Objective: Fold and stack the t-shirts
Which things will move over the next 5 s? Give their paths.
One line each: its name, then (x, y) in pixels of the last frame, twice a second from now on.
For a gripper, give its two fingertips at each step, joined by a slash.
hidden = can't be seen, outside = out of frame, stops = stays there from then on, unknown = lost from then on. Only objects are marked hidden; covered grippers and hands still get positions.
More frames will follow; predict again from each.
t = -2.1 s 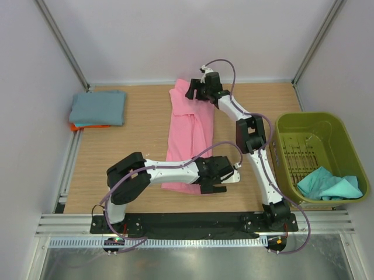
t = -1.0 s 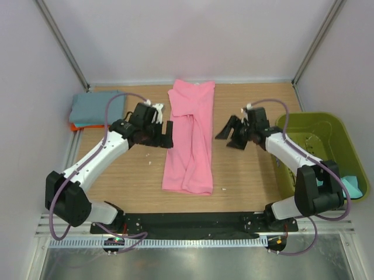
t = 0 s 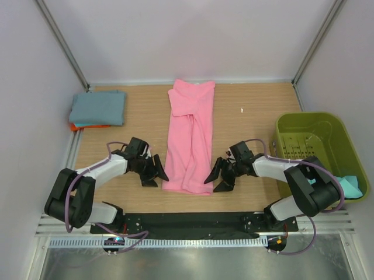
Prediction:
pink t-shirt: (190, 138) (190, 138) (191, 135) (192, 131) (193, 119) (193, 113) (193, 109) stops
robot's left gripper: (158, 185)/(168, 179) (159, 186)/(167, 181) (164, 184)/(164, 184) (169, 171)/(169, 171) (176, 136)/(176, 136) (177, 114)/(177, 114) (169, 112)/(177, 108) (163, 136)/(174, 129) (167, 140)/(177, 133) (171, 140)/(180, 133) (173, 140)/(180, 134)
robot's right gripper: (205, 183)/(214, 191) (203, 186)/(209, 191) (207, 189)/(208, 190) (215, 176)/(215, 176) (214, 134)/(214, 134) (210, 114)/(210, 114) (209, 103)/(216, 108) (219, 136)/(226, 142) (216, 135)/(222, 142) (212, 134)/(218, 140) (212, 135)/(216, 140)

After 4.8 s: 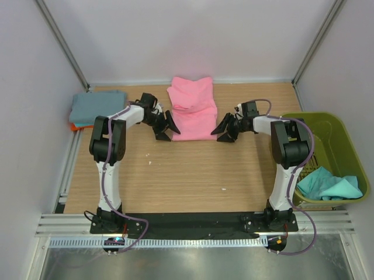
pink t-shirt: (193, 108) (193, 109) (192, 113) (191, 119) (187, 121) (186, 117) (184, 113) (183, 112) (183, 113) (185, 114) (182, 113)
robot's left gripper: (172, 140)/(180, 133) (176, 139)/(178, 137) (179, 137)/(179, 137) (182, 140)/(182, 140) (174, 146)/(174, 146) (169, 127)/(169, 127) (155, 94)/(168, 90) (153, 115)/(163, 109) (161, 119)/(168, 111) (167, 116)/(169, 114) (171, 114)/(171, 114)
robot's right gripper: (212, 134)/(217, 140) (212, 137)/(213, 139) (214, 136)/(215, 136) (218, 135)/(218, 135) (215, 137)/(215, 137) (206, 113)/(206, 114) (194, 84)/(203, 88) (188, 104)/(196, 109) (184, 111)/(192, 116) (184, 113)/(192, 118) (194, 107)/(204, 109)

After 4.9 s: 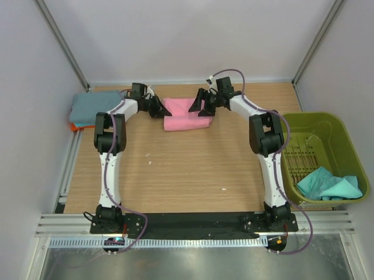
pink t-shirt: (187, 114) (164, 109) (134, 103) (111, 98) (103, 98) (105, 103) stops
robot's left gripper: (171, 115)/(171, 115) (153, 98)/(154, 98) (128, 90)/(128, 90) (99, 90)/(99, 90) (82, 87)/(90, 87) (84, 66)/(107, 69) (133, 79)/(151, 82) (141, 106)/(157, 108) (133, 108)/(150, 112) (121, 105)/(138, 111) (118, 104)/(134, 110)
robot's right gripper: (190, 111)/(199, 115) (212, 91)/(224, 90) (217, 101)/(230, 101) (218, 102)/(231, 103) (219, 105)/(232, 106) (226, 108)/(240, 110) (234, 118)/(248, 121) (252, 118)/(266, 125) (256, 116)/(269, 123) stops

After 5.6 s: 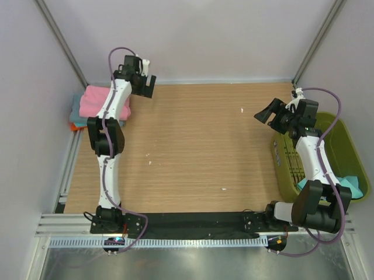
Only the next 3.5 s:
robot's left gripper: (133, 93)/(150, 96) (90, 95)/(109, 94) (114, 81)/(131, 82) (146, 106)/(160, 107) (136, 111)/(151, 112) (121, 112)/(136, 113) (157, 86)/(174, 93) (150, 70)/(169, 75)
robot's right gripper: (256, 116)/(269, 123) (257, 116)/(269, 124) (262, 108)/(275, 115) (263, 101)/(277, 108) (264, 101)/(278, 109) (263, 101)/(277, 109) (262, 100)/(277, 106) (256, 87)/(275, 92)

